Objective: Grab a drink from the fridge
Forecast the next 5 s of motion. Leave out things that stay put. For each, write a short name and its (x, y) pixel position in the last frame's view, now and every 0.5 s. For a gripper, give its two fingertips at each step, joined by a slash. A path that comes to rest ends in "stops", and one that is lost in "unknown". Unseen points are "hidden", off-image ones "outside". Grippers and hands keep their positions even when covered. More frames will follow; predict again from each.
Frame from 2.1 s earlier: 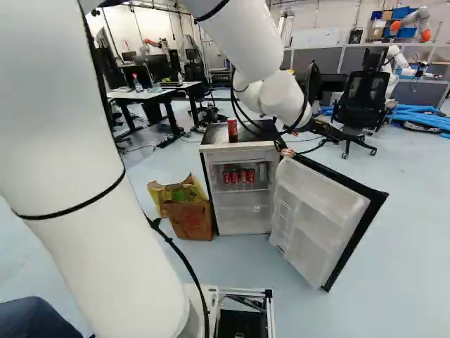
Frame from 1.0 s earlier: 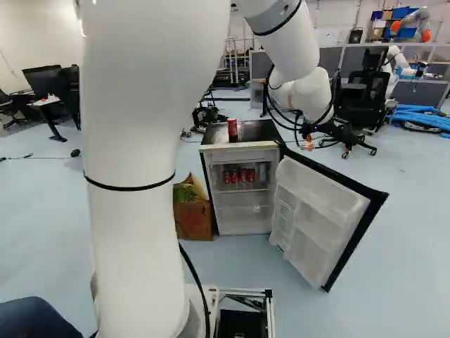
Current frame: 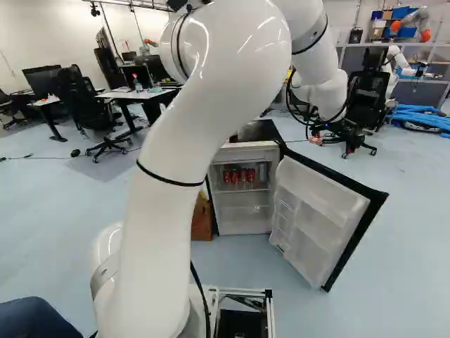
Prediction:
black mini fridge door: (323, 220) (323, 220) (323, 220) (323, 220) (323, 220) (322, 221) (318, 223) (310, 226) (298, 227) (283, 226) (267, 221)
robot gripper: (318, 137)/(351, 152) (321, 143)/(351, 159) (319, 150)/(347, 167) (315, 155)/(344, 173) (313, 159)/(343, 176) (311, 161)/(342, 180) (310, 164)/(341, 184) (308, 167)/(337, 188) (303, 170)/(332, 191) (296, 174)/(325, 194) (289, 176)/(318, 196)

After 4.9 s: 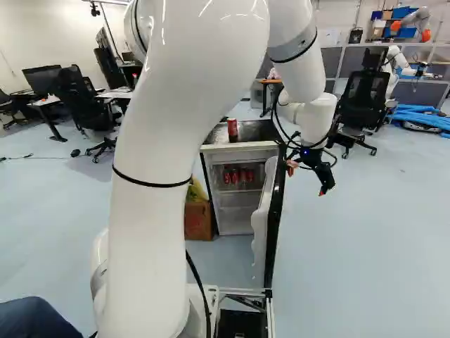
black mini fridge door: (269, 223) (259, 217) (254, 215) (250, 212) (248, 209) (246, 207) (245, 205) (244, 203) (243, 200) (243, 198) (243, 196)
robot gripper: (290, 176)/(319, 196) (282, 177)/(311, 196) (274, 178)/(302, 196) (264, 179)/(292, 196) (255, 180)/(284, 196) (246, 182)/(276, 195) (238, 182)/(269, 192) (231, 181)/(262, 188) (225, 179)/(256, 184) (221, 176)/(251, 178) (217, 173)/(248, 172)

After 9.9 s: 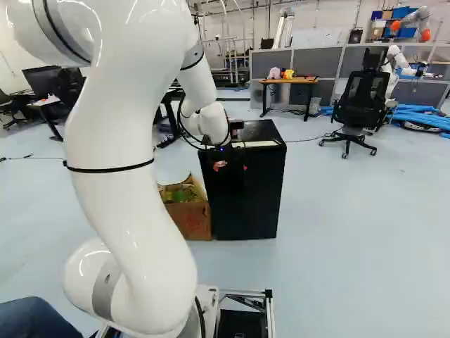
robot gripper: (216, 171)/(245, 169) (214, 173)/(245, 172) (212, 170)/(243, 170) (210, 165)/(242, 166) (210, 158)/(242, 159) (212, 144)/(244, 144) (214, 137)/(245, 137) (216, 131)/(246, 131) (218, 124)/(247, 125) stops

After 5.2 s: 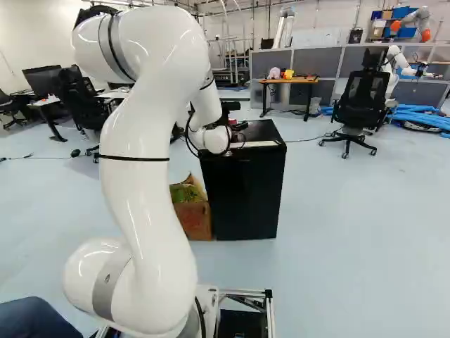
red soda can: (232, 128) (232, 128) (232, 128) (232, 128) (233, 128) (233, 125) (233, 120) (232, 118) (229, 120) (224, 124) (217, 130)
robot gripper: (221, 123)/(247, 123) (222, 124)/(247, 125) (223, 126)/(246, 126) (225, 126)/(243, 127) (227, 127)/(240, 127) (228, 124)/(238, 124) (228, 120)/(238, 120) (227, 117)/(238, 117) (224, 119)/(235, 119) (218, 123)/(230, 124) (211, 130)/(224, 130)

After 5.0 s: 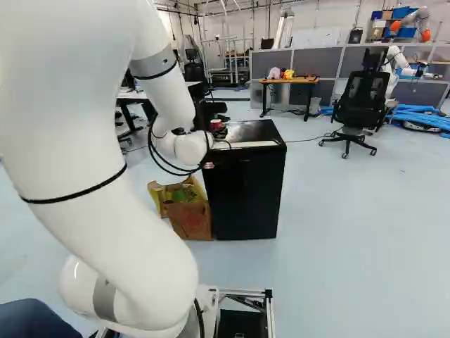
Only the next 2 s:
red soda can: (217, 130) (210, 142) (206, 153) (204, 160) (203, 161)
robot gripper: (211, 130)/(224, 130) (204, 141)/(218, 142) (199, 152)/(214, 153) (197, 159)/(211, 160) (196, 161)/(211, 161)

